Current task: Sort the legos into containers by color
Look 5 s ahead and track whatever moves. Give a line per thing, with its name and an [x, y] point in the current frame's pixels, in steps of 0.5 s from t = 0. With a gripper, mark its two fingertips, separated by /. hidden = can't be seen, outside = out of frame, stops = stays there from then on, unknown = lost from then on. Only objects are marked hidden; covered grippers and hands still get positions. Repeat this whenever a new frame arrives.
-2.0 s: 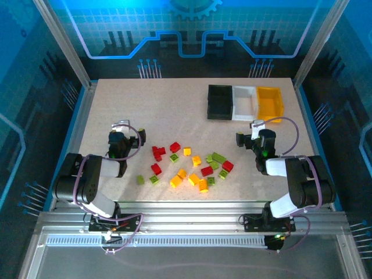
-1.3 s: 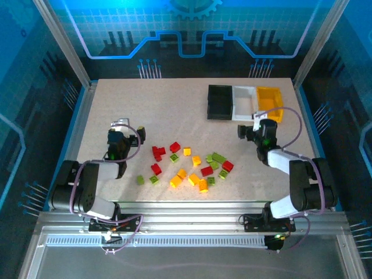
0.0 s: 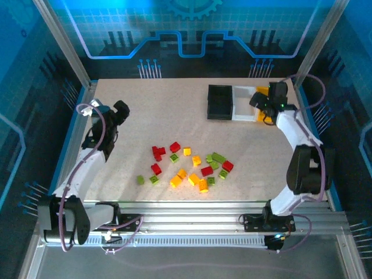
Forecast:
joined black, white and yellow bins: [245, 103] [245, 103] [244, 102] [196, 111] [194, 117] [192, 120] stops
red lego brick: [228, 166] [228, 166] [228, 166] [228, 166] [228, 166] [228, 166] [228, 166] [228, 166] [228, 166] [232, 167] [235, 170]
robot's left gripper: [105, 119]/[120, 105] [121, 119]/[135, 106] [126, 121]/[140, 107] [131, 127]/[145, 114] [130, 129]/[144, 116] [130, 129]/[144, 116] [131, 130]/[145, 117] [137, 133]/[153, 122] [139, 139]/[155, 128] stops
robot's right gripper: [256, 101]/[272, 109] [252, 102]/[264, 107] [255, 107]/[256, 107] [210, 113]/[212, 113] [203, 121]/[206, 121] [202, 125]/[205, 125] [197, 124]/[210, 124] [211, 142]/[226, 141] [221, 163]/[237, 162] [231, 165]/[245, 166] [230, 166]/[240, 167]

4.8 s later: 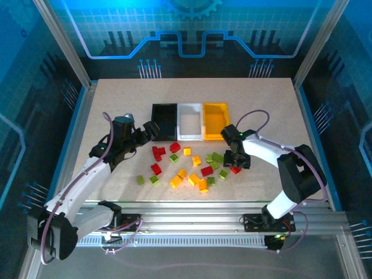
red lego brick: [235, 168] [233, 162] [223, 137] [216, 122] [215, 125] stops
yellow lego brick: [196, 161] [196, 161] [196, 161] [196, 161] hidden hidden [196, 162] hidden [164, 123] [164, 121] [164, 119]
robot's left gripper: [139, 139]/[155, 128] [140, 139]/[155, 129] [140, 142]/[156, 132] [144, 148]/[160, 139] [183, 151]/[201, 153] [187, 161]/[202, 164] [190, 160]/[200, 161] [186, 156]/[193, 156] [159, 122]/[165, 120] [156, 120]/[174, 113] [163, 129]/[182, 125]
robot's right gripper: [229, 165]/[241, 167] [232, 164]/[238, 165] [217, 116]/[222, 117] [210, 118]/[222, 119] [218, 122]/[230, 124] [230, 129]/[242, 133] [230, 128]/[242, 132] [230, 129]/[242, 132] [230, 129]/[241, 133] [231, 134]/[244, 138] [221, 168]/[235, 167]

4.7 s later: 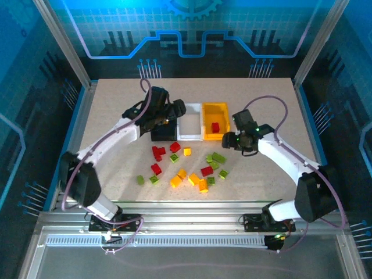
small green lego brick: [223, 174] [223, 174] [223, 174] [227, 174] hidden [188, 127] hidden [192, 123] [192, 123] [192, 123] hidden
robot's left gripper: [162, 115]/[181, 108] [161, 137]/[180, 133] [159, 139]/[179, 134] [159, 139]/[178, 135] [153, 147]/[172, 142] [150, 151]/[169, 146] [150, 158]/[167, 154] [147, 172]/[161, 169] [149, 172]/[158, 171] [161, 160]/[168, 160] [209, 132]/[216, 133]
robot's right gripper: [226, 143]/[239, 145] [219, 174]/[232, 172] [221, 175]/[232, 173] [224, 171]/[230, 171] [196, 129]/[202, 128] [182, 122]/[192, 121] [188, 124]/[200, 123] [197, 132]/[209, 132] [199, 129]/[211, 129] [210, 132]/[222, 133] [228, 141]/[240, 144]

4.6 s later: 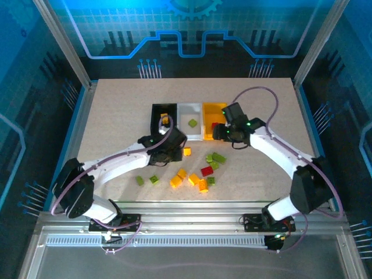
small green lego brick: [209, 158] [209, 158] [209, 158] [209, 158] [209, 158] [210, 159] hidden hidden [185, 121] stops
robot's left gripper: [171, 154]/[177, 154] [215, 128]/[221, 128] [210, 122]/[226, 122] [191, 132]/[211, 131] [163, 155]/[183, 154] [152, 156]/[172, 153] [145, 156]/[166, 151] [141, 158]/[162, 154] stops
robot's right gripper: [217, 134]/[228, 135] [229, 142]/[241, 145] [229, 144]/[242, 147] [219, 153]/[232, 154] [207, 155]/[215, 154] [206, 157]/[211, 156] [201, 142]/[205, 142] [184, 119]/[192, 118] [200, 136]/[215, 135] [211, 154]/[227, 158] [212, 155]/[228, 161]

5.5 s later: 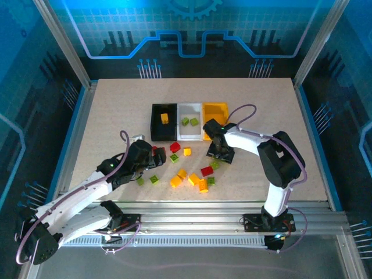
long green lego brick: [219, 158] hidden hidden [191, 128] stops
small green lego brick: [214, 165] [214, 165] [214, 165] [214, 165] [214, 165] [214, 165] [214, 165] [214, 166] hidden hidden [191, 125]
red lego brick: [207, 171] [207, 171] [207, 171] [207, 171] [207, 171] [205, 170] [202, 168] stops
robot's right gripper: [214, 156]/[226, 160] [216, 152]/[228, 154] [188, 124]/[200, 122] [182, 122]/[197, 119] [194, 131]/[206, 129] [214, 165]/[225, 164] [213, 171]/[225, 168] [212, 166]/[221, 164] [211, 151]/[218, 150] [186, 122]/[192, 121] [183, 120]/[196, 118]

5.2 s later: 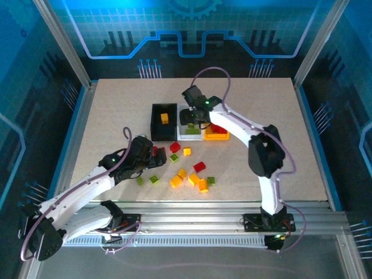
yellow lego brick: [176, 181] hidden hidden hidden hidden hidden [168, 117] hidden hidden [163, 130] [163, 130]
robot's left gripper: [141, 160]/[161, 156] [168, 168]/[188, 173] [172, 178]/[187, 184] [171, 181]/[183, 186] [172, 179]/[181, 183] [162, 124]/[172, 123] [161, 112]/[171, 109] [159, 111]/[179, 107] [165, 155]/[181, 154] [166, 161]/[180, 159] [167, 159]/[175, 158]
robot's right gripper: [185, 120]/[199, 118] [203, 141]/[218, 140] [209, 141]/[223, 141] [210, 141]/[225, 141] [210, 140]/[224, 140] [211, 138]/[225, 139] [214, 138]/[228, 139] [215, 138]/[229, 140] [217, 141]/[231, 143] stops

